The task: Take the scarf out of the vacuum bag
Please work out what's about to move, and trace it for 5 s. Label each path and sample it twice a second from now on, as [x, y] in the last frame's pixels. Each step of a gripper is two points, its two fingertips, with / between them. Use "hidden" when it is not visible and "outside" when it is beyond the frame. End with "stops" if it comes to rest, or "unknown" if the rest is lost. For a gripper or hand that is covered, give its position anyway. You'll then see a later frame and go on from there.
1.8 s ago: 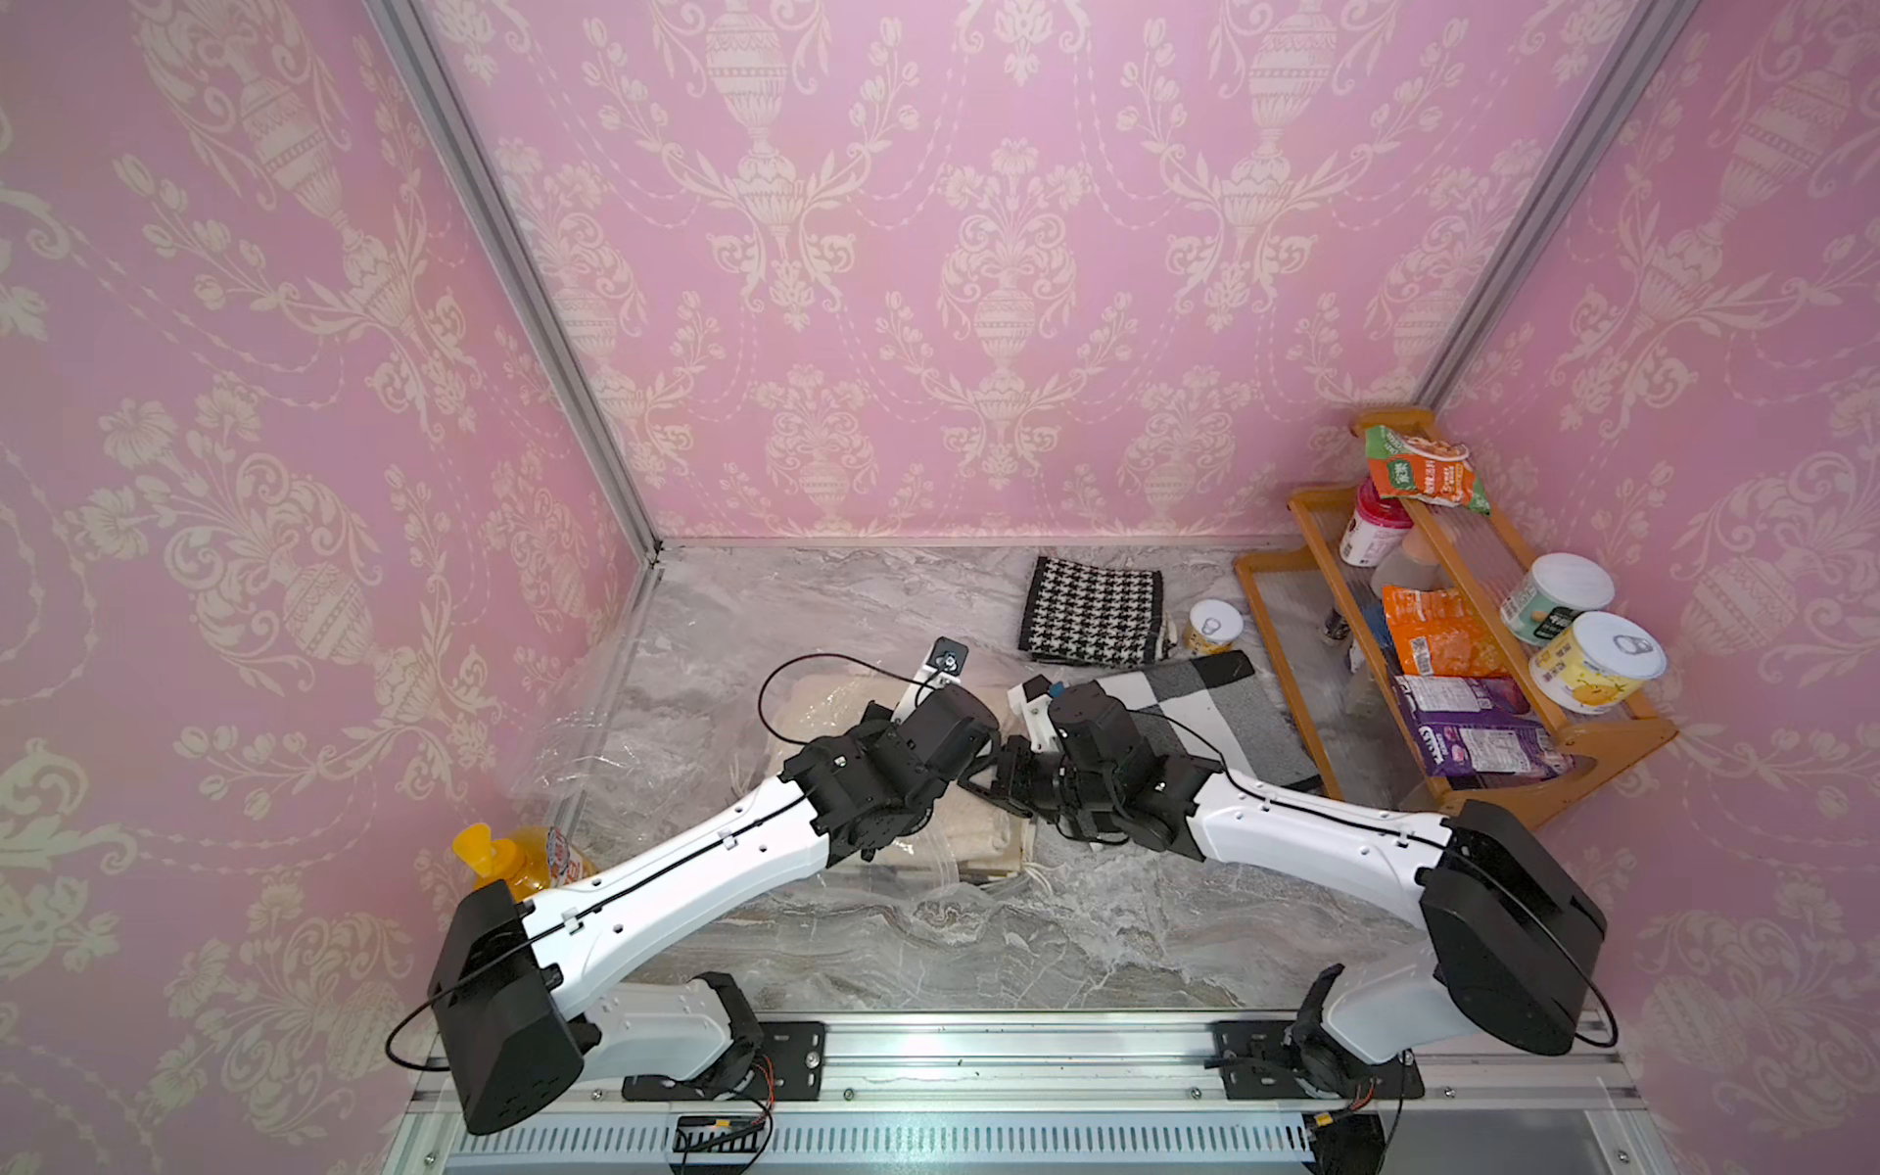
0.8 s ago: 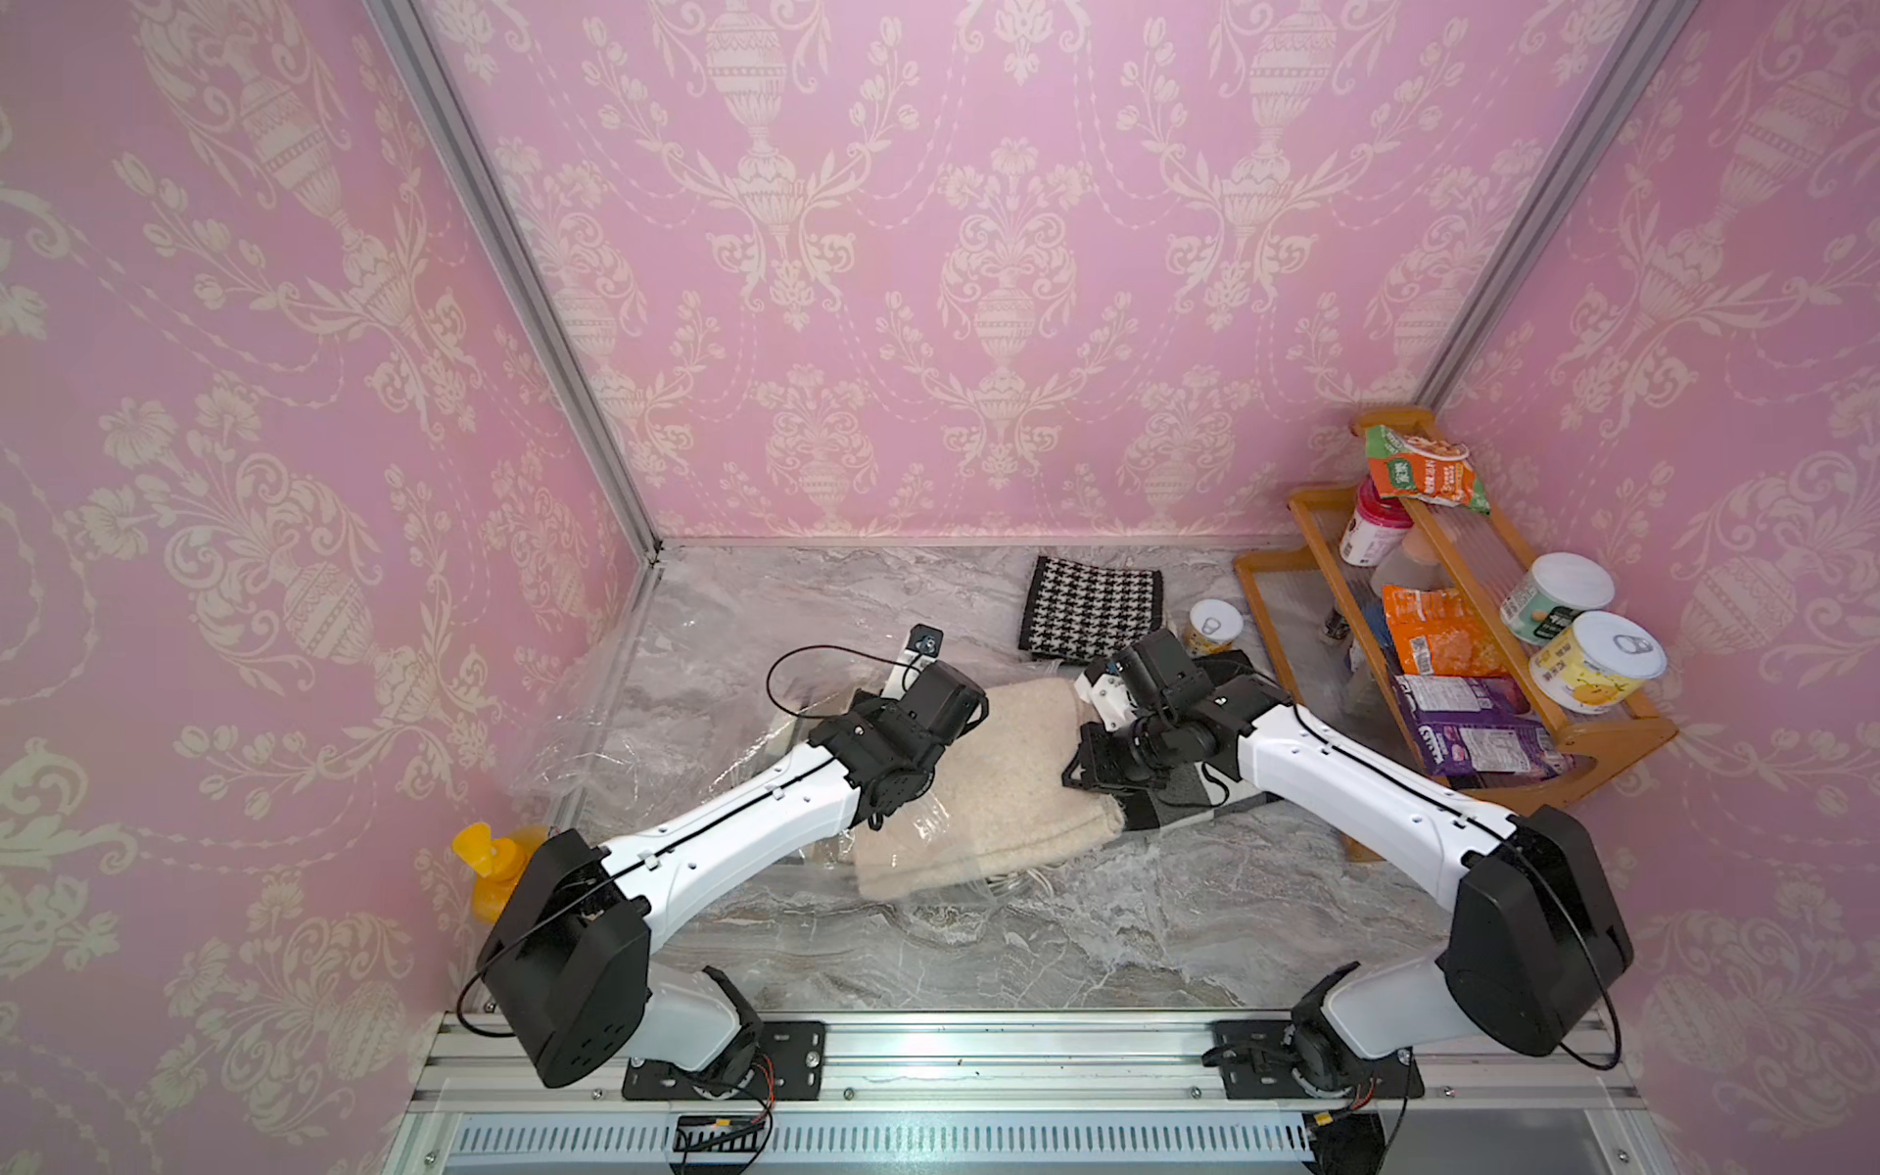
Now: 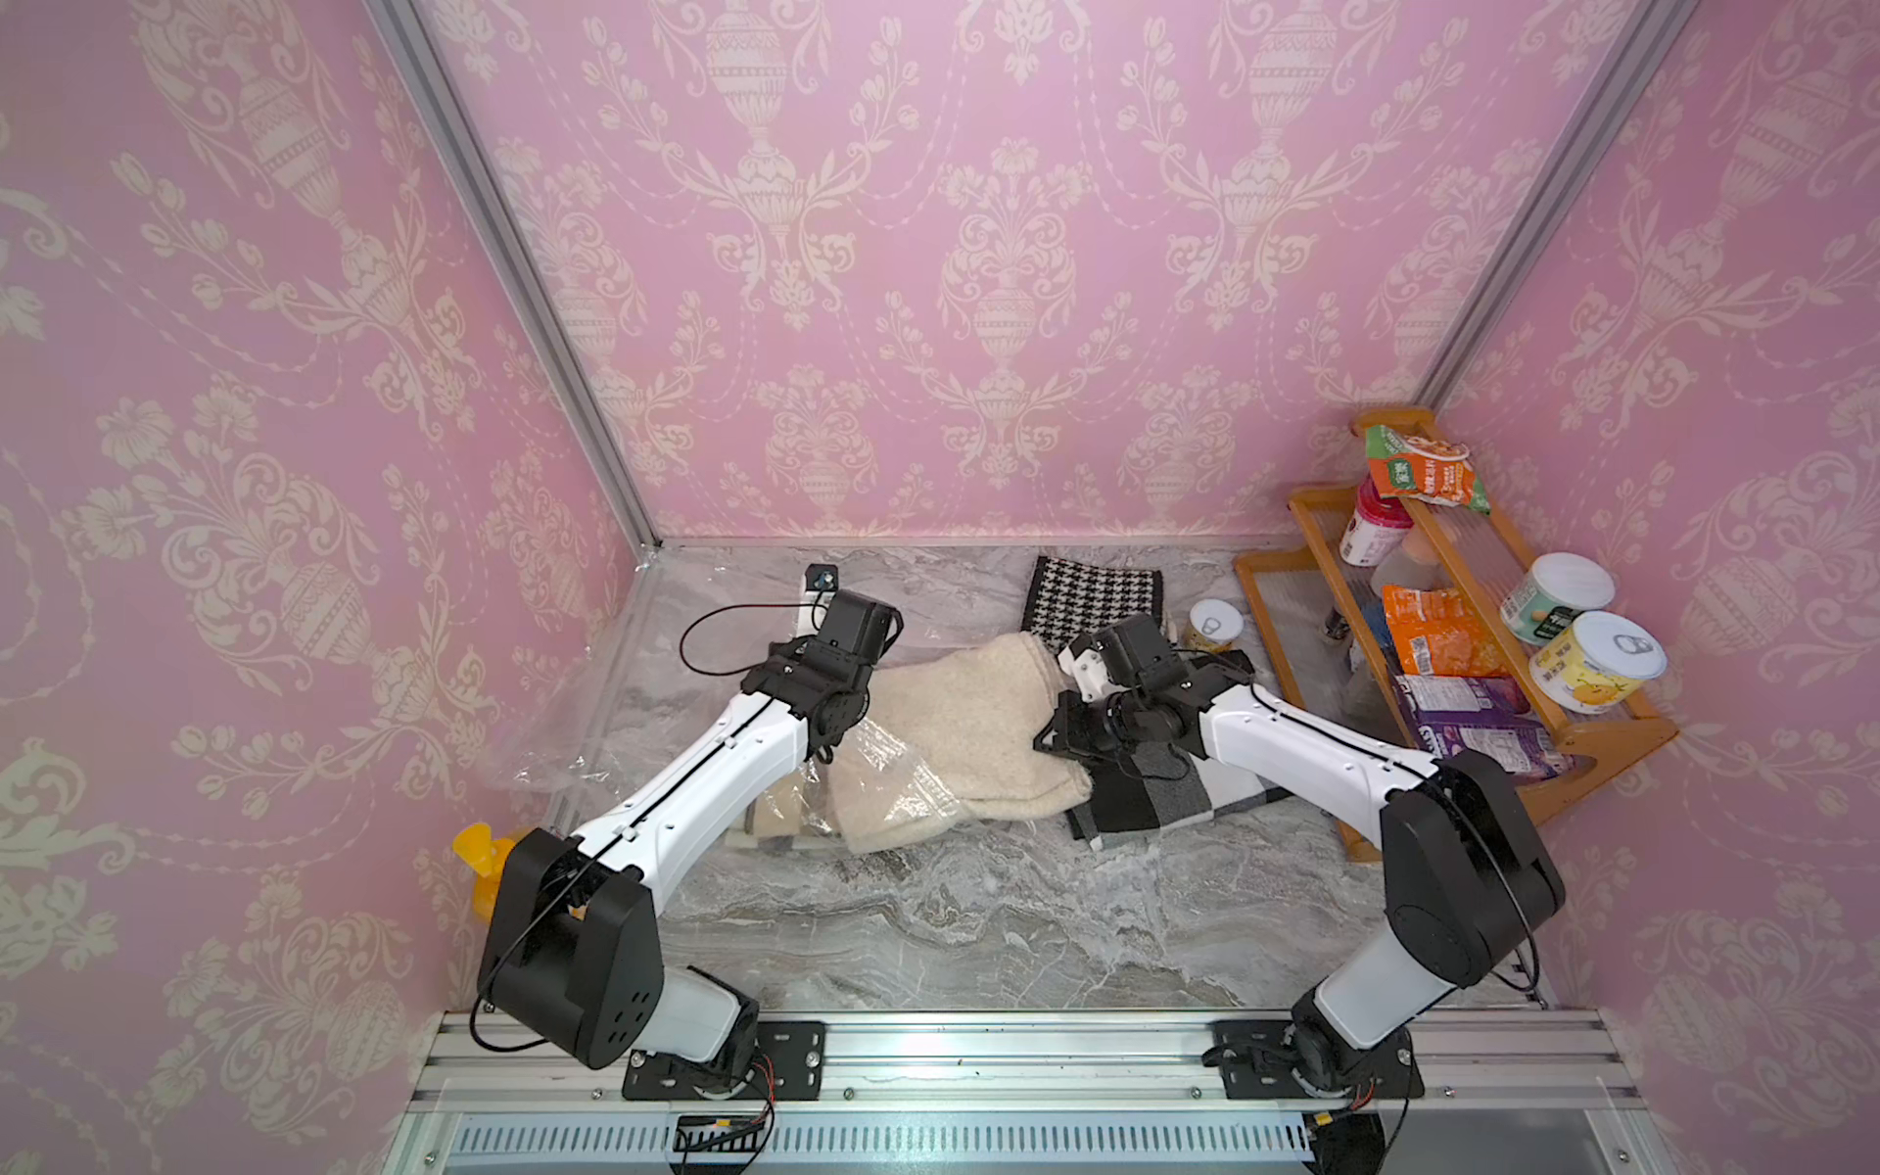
cream fleece scarf: [958, 743] [993, 737] [1046, 740] [1093, 740] [1131, 743] [1151, 746] [1161, 751] stops
clear plastic vacuum bag: [749, 743] [749, 743] [758, 746] [770, 752] stops
robot's left gripper: [799, 653]/[801, 653] [810, 666]/[811, 666] [833, 667]/[835, 667] [881, 677]/[882, 677] [898, 683]/[900, 684] [915, 690]/[916, 691] [937, 703]/[939, 704] [944, 709]/[945, 711] [946, 712]/[948, 713] [937, 712]/[939, 713] [921, 735]/[923, 736]
robot's right gripper: [1037, 744]/[1039, 745] [1081, 746]/[1084, 747] [1135, 743]/[1137, 744] [1178, 735]/[1181, 736] [1217, 723]/[1220, 723] [1243, 723]/[1246, 723] [1247, 718]/[1266, 720] [1222, 702]/[1300, 714] [1143, 739]/[1218, 737] [1033, 756]/[1095, 757] [983, 791]/[1029, 807]

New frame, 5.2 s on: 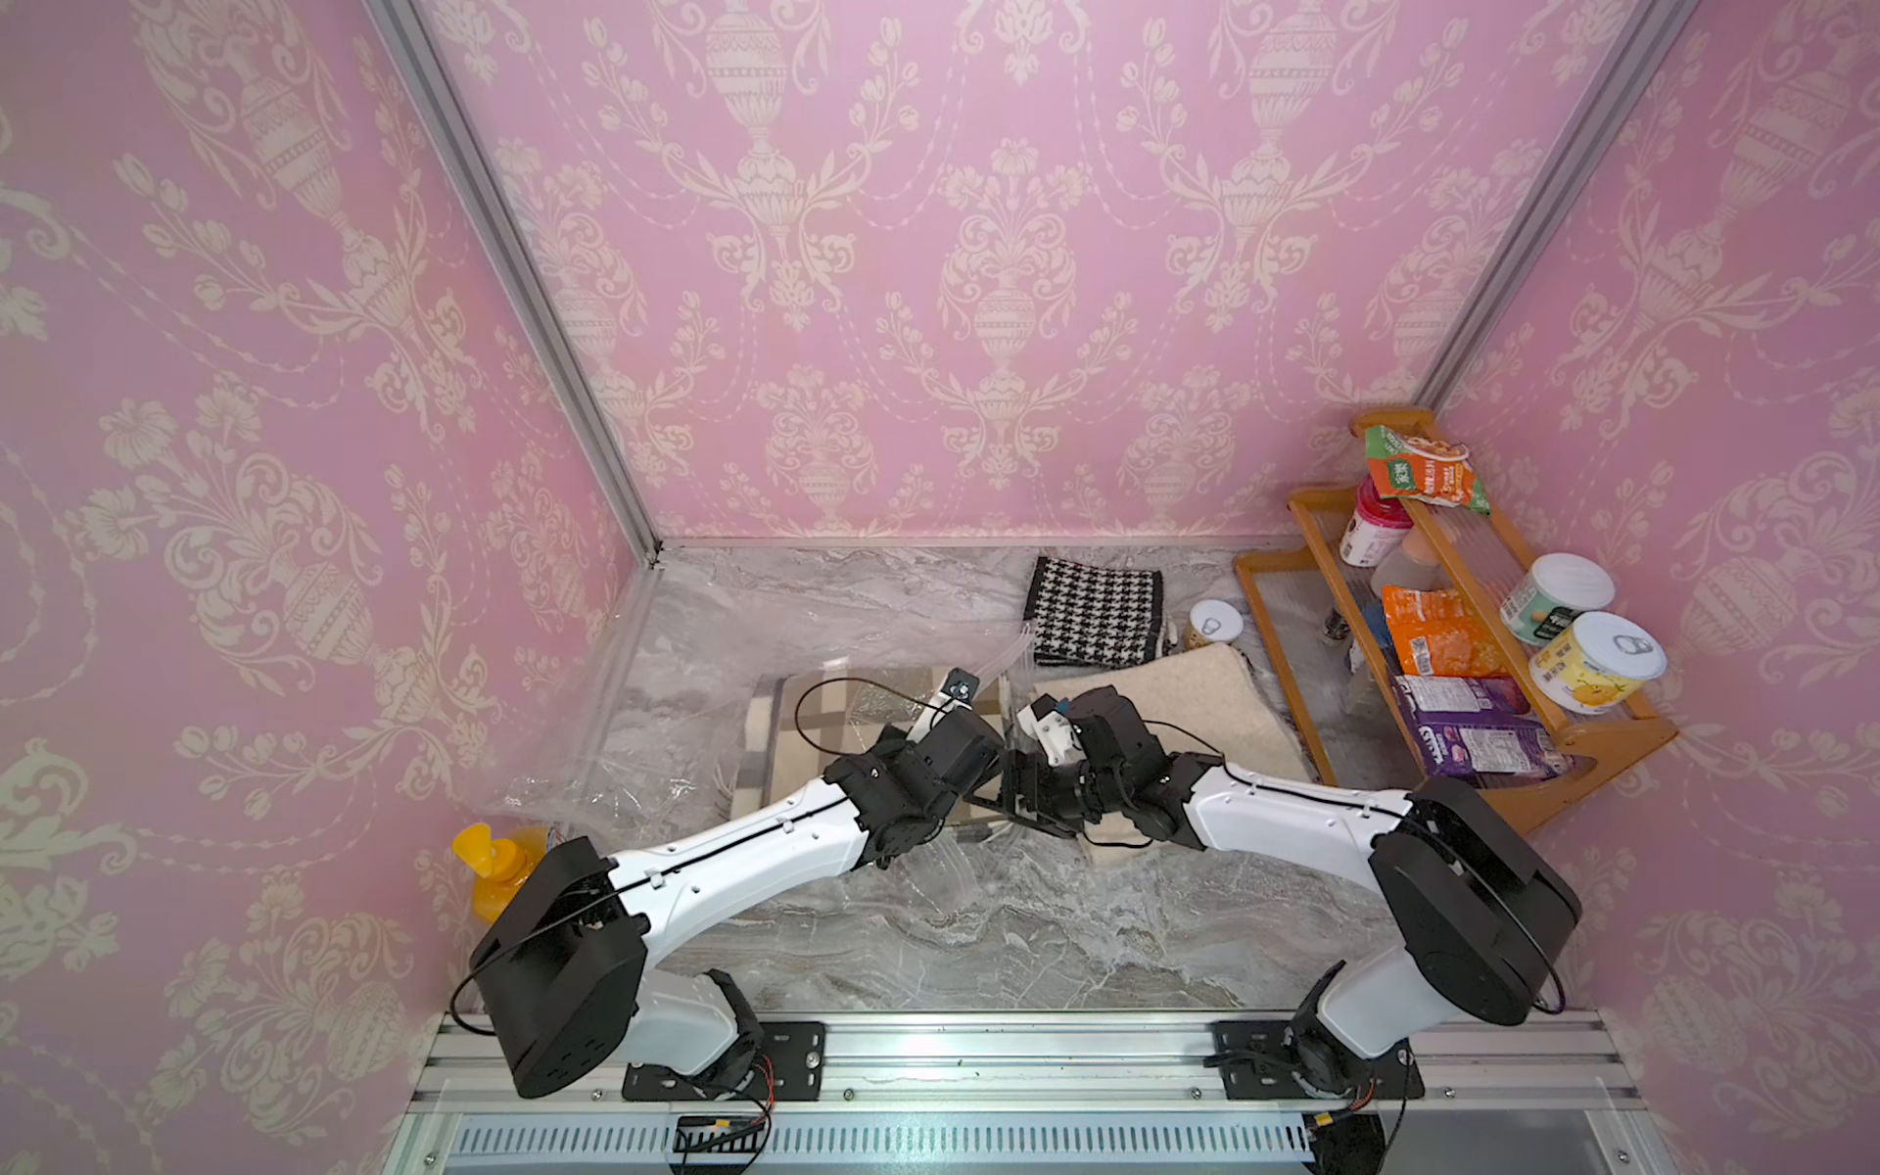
tan scarf with brown stripes: [893, 749] [893, 749] [893, 749] [892, 749] [884, 746] [864, 728] [847, 712] stops
cream and grey plaid scarf: [869, 755] [869, 755] [869, 755] [869, 755] [863, 753] [844, 738] stops
clear plastic vacuum bag: [781, 752] [781, 752] [781, 752] [780, 751] [774, 747] [763, 734] [749, 721] stops
robot's left gripper: [919, 741]/[920, 741] [917, 739]/[919, 740] [917, 739]/[919, 740] [914, 737]/[916, 738] [888, 739]/[890, 740] [877, 721]/[879, 722] [820, 712]/[822, 712] [812, 722]/[814, 722] stops
robot's right gripper: [964, 794]/[1004, 813] [952, 791]/[985, 811] [941, 776]/[968, 797] [942, 787]/[967, 810] [947, 797]/[949, 799] [921, 785]/[922, 788] [893, 753]/[895, 755] [896, 748]/[899, 752] [886, 721]/[891, 724] [886, 724]/[891, 727] [891, 737]/[895, 739]

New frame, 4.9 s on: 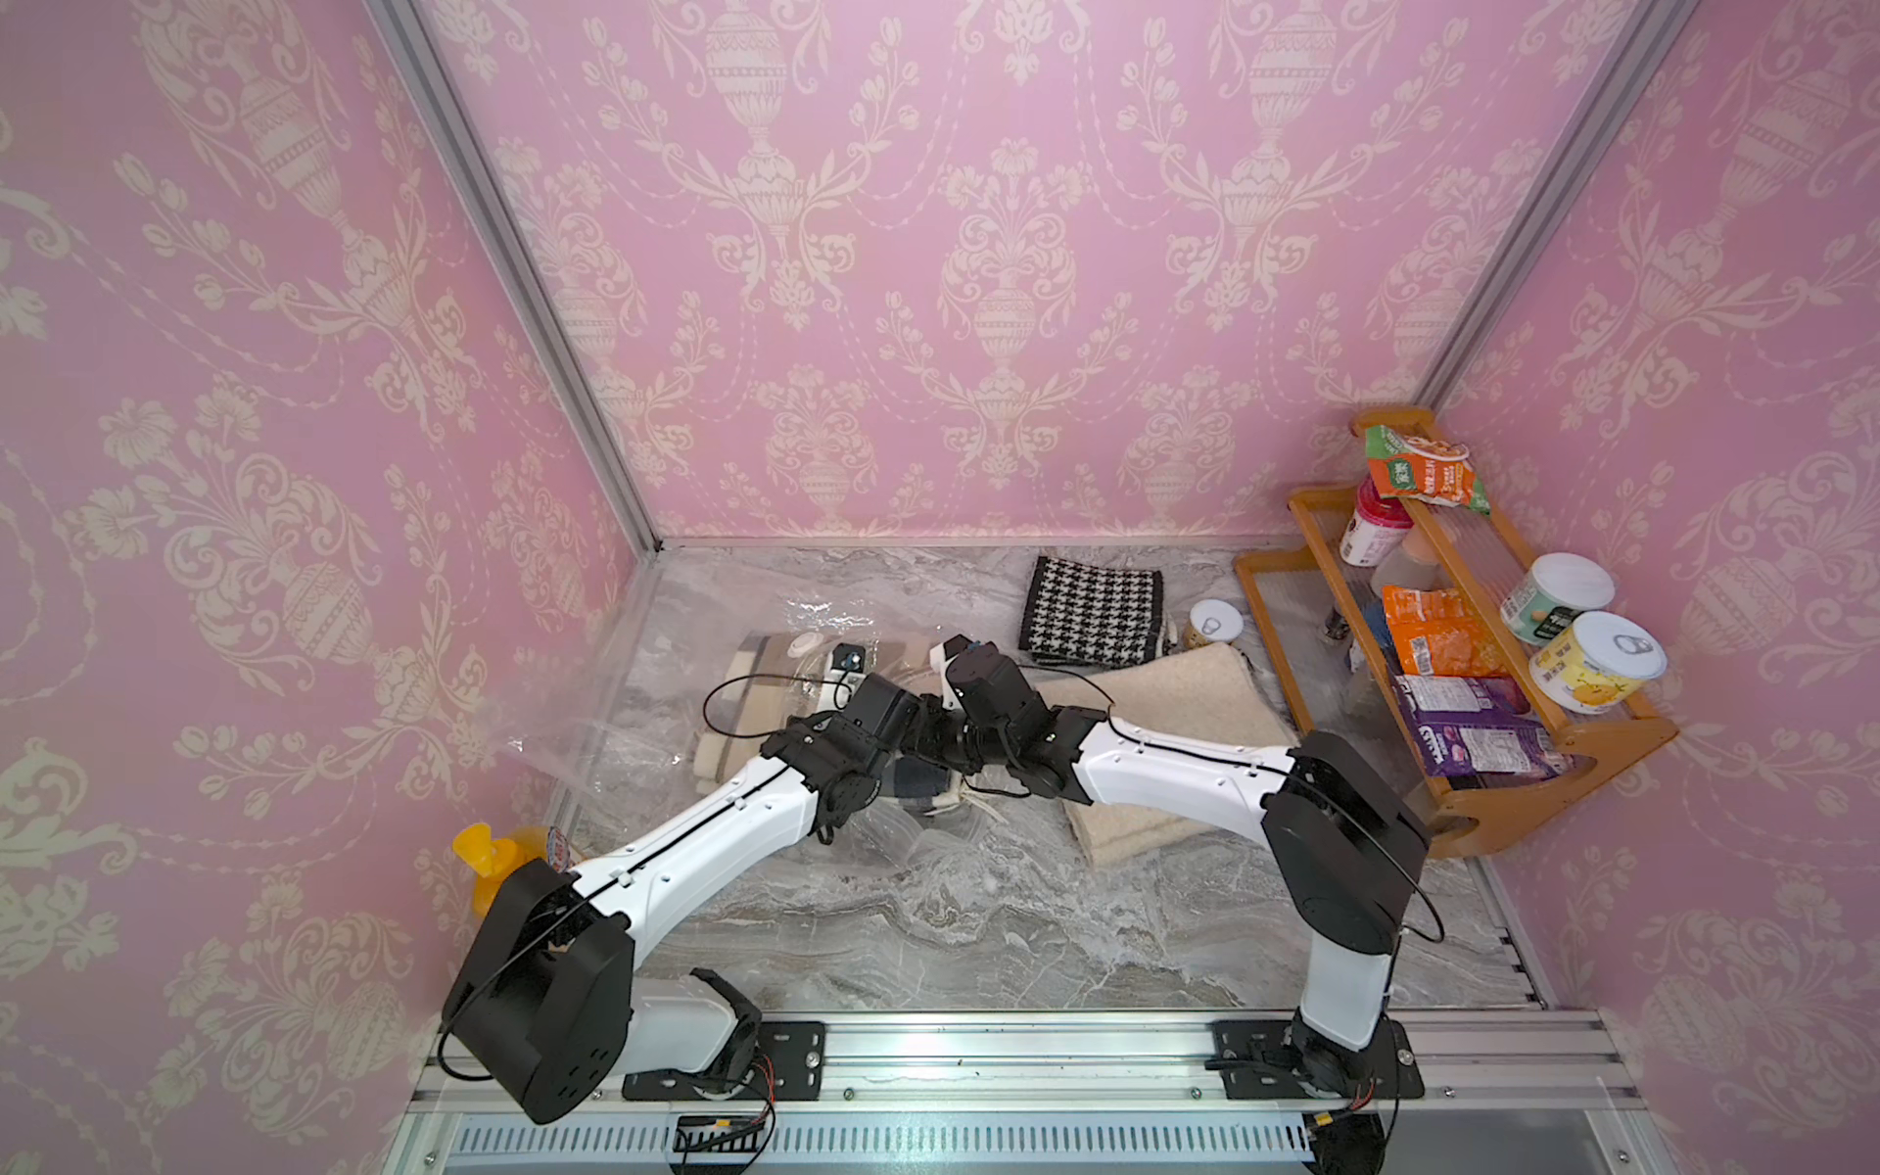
tan scarf with brown stripes: [843, 714] [864, 724] [898, 734] [934, 744] [963, 749] [1001, 747] [1043, 742] [1087, 729] [1123, 718] [1142, 728] [1151, 737]
robot's right gripper: [884, 732]/[888, 734] [904, 734]/[908, 736] [940, 751]/[945, 752] [985, 750]/[990, 750] [1031, 743]/[1035, 742] [1075, 739]/[1080, 738] [1117, 736]/[1121, 734] [1153, 708]/[1158, 707] [1185, 695]/[1190, 693] [1219, 712]/[1224, 713] [1230, 713]/[1235, 714]

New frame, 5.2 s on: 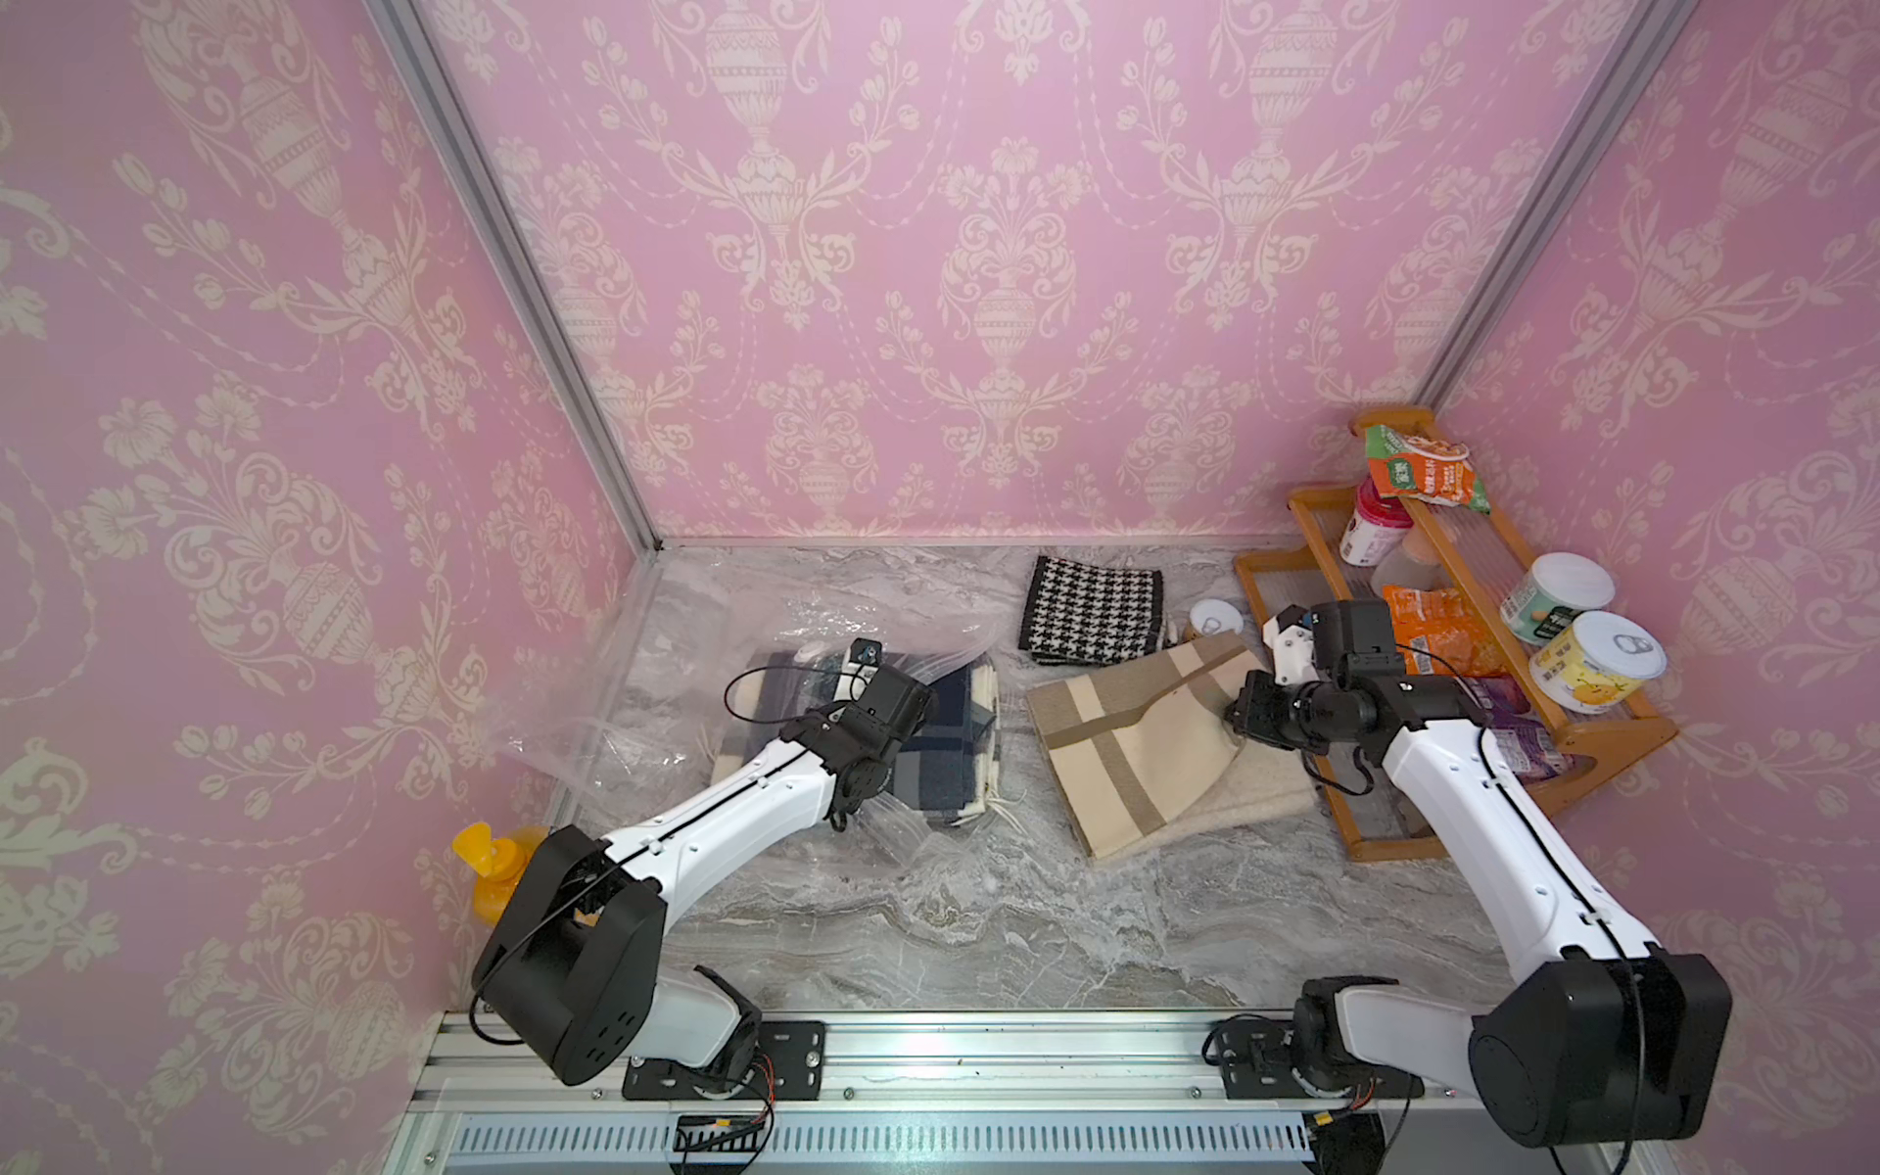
robot's left gripper: [833, 727]/[835, 727] [842, 727]/[844, 727] [846, 728]/[848, 728] [847, 728]/[849, 728] [847, 728]/[849, 728] [849, 729]/[851, 729] [854, 725]/[856, 725] [854, 724]/[856, 724] [865, 725]/[867, 725] [871, 730]/[873, 730] [876, 736]/[878, 736]
robot's right gripper: [1227, 713]/[1232, 715] [1234, 726]/[1241, 729] [1246, 736]/[1270, 744] [1239, 729]/[1300, 749] [1248, 723]/[1326, 747] [1233, 718]/[1312, 738] [1222, 762]/[1299, 784] [1229, 734]/[1306, 760] [1130, 713]/[1200, 724] [970, 766]/[1027, 766] [925, 782]/[973, 789]

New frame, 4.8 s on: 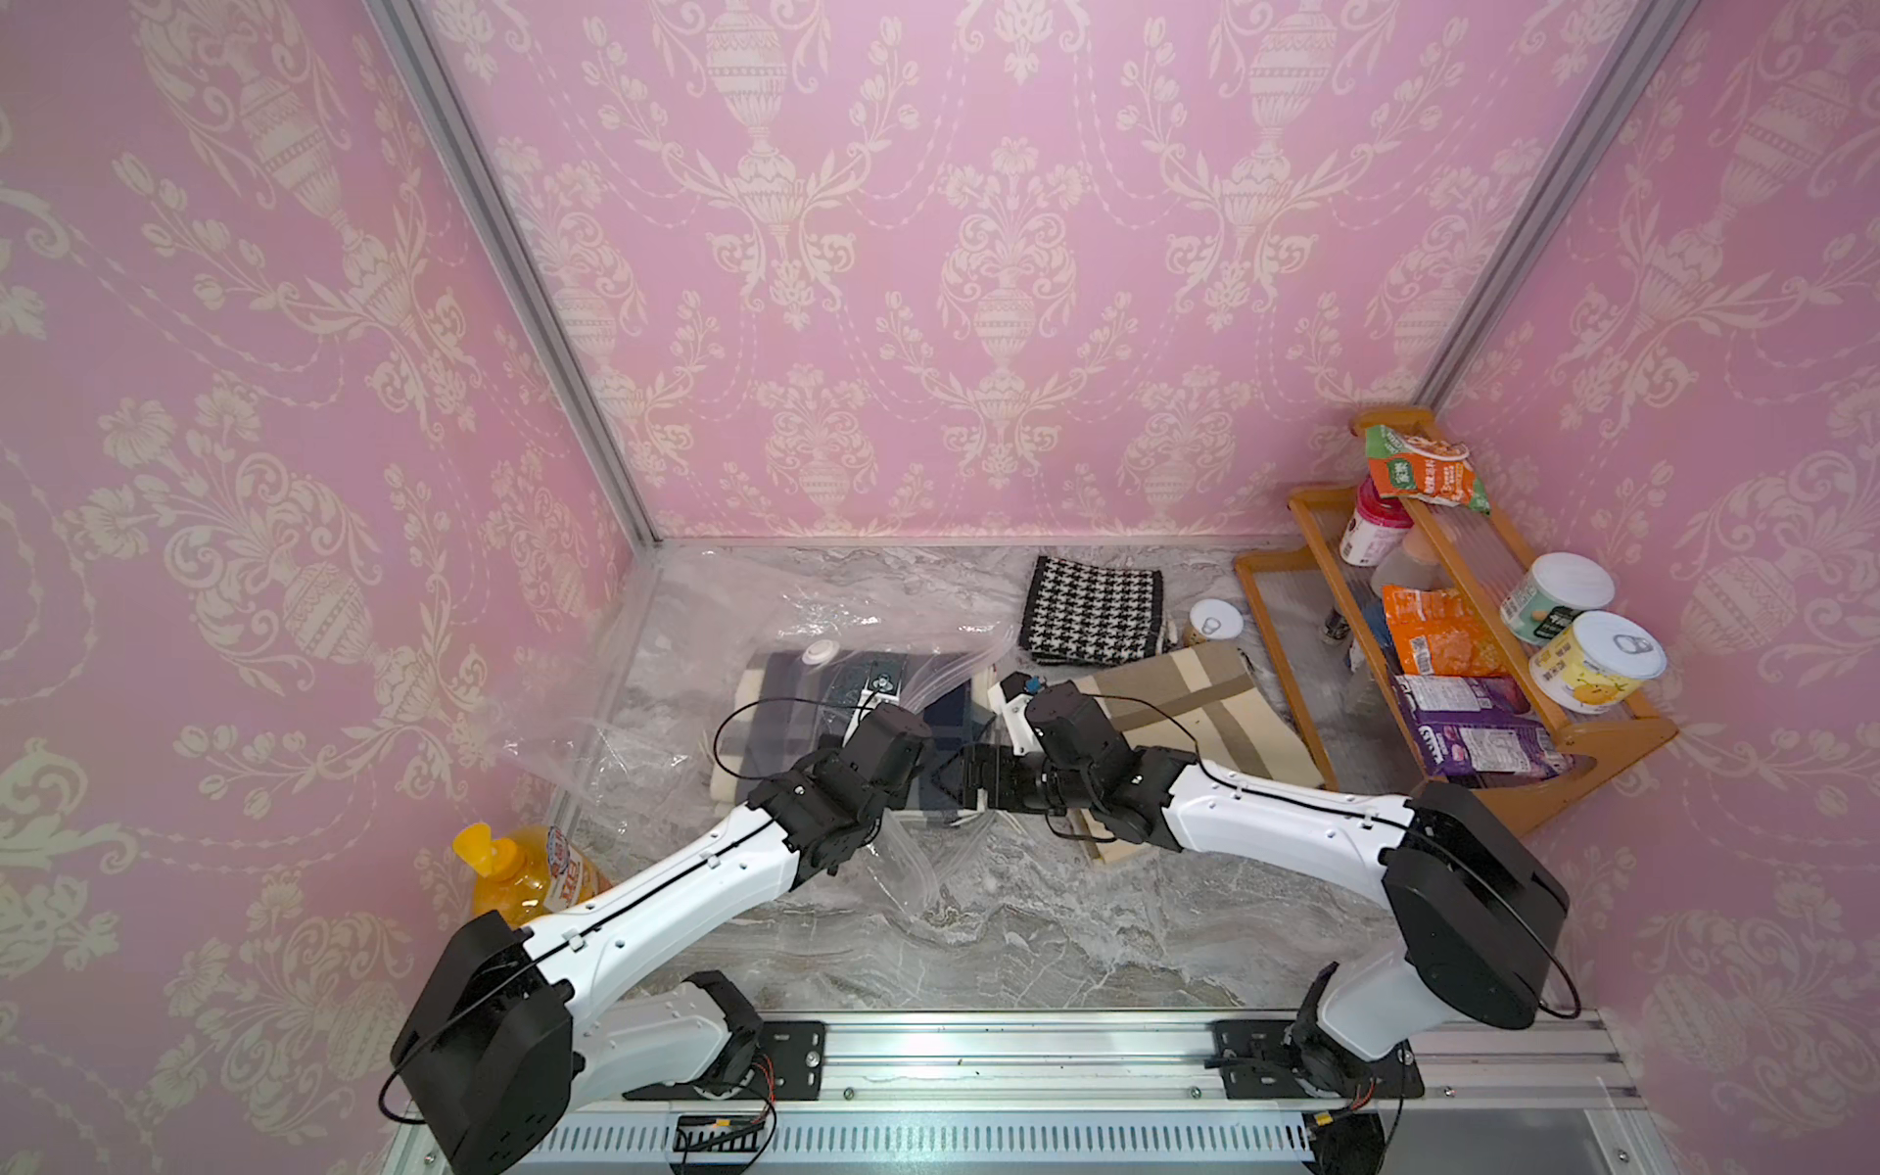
robot's right gripper: [932, 778]/[982, 783] [923, 785]/[971, 794] [929, 789]/[979, 801] [911, 786]/[962, 797] [919, 790]/[965, 808] [927, 775]/[954, 793] [921, 765]/[949, 784] [937, 778]/[968, 799] [926, 761]/[954, 783] [935, 771]/[937, 774] [918, 721]/[921, 723]

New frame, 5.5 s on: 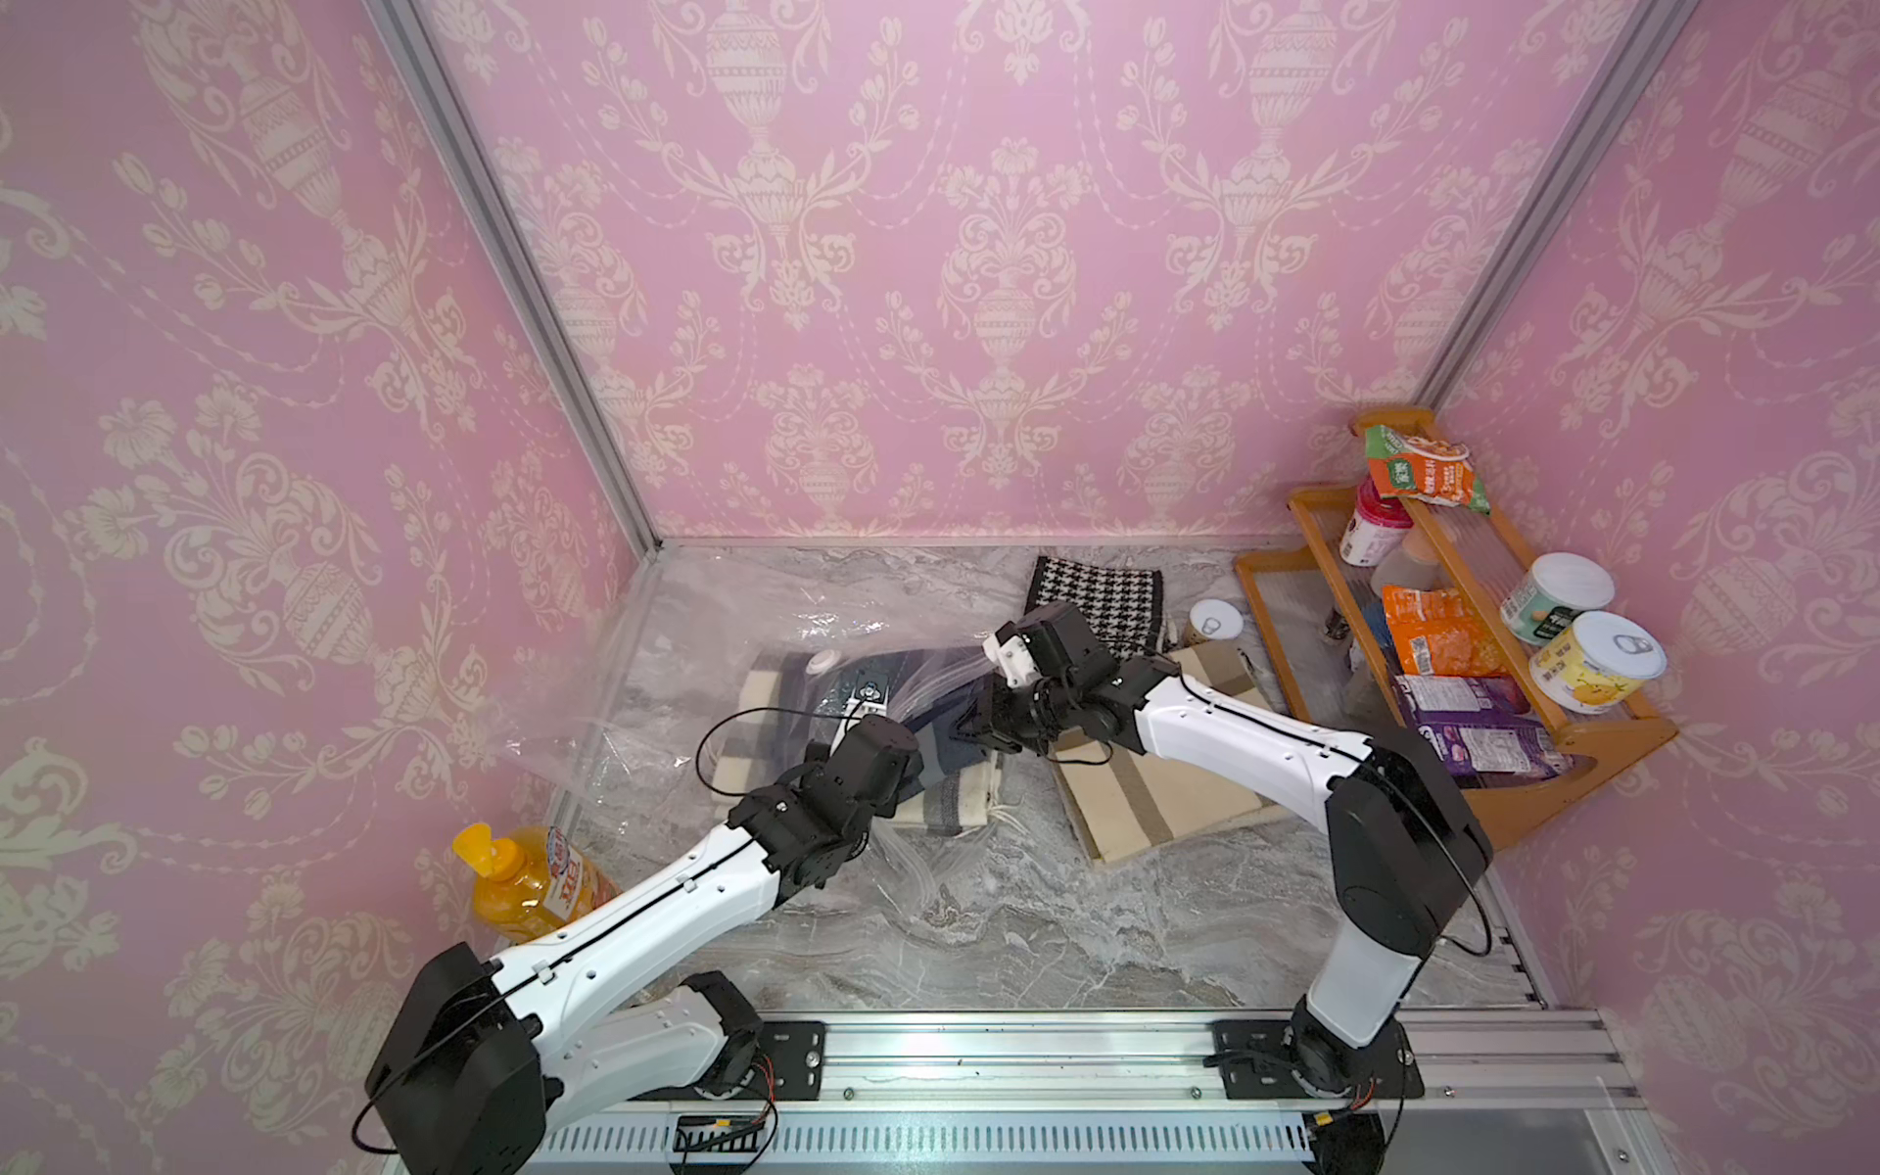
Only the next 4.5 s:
navy plaid scarf: [890, 726] [934, 733] [980, 737] [1016, 735] [1046, 728] [1073, 722] [1096, 720] [1119, 717] [1129, 719] [1135, 724]
robot's right gripper: [951, 732]/[954, 733] [986, 740]/[989, 741] [1032, 721]/[1035, 722] [1066, 709]/[1069, 710] [1089, 695]/[1092, 695] [1118, 673]/[1121, 674] [1162, 675]/[1165, 676] [1198, 682]/[1202, 683] [1217, 684]/[1221, 685] [1239, 699]/[1243, 699]

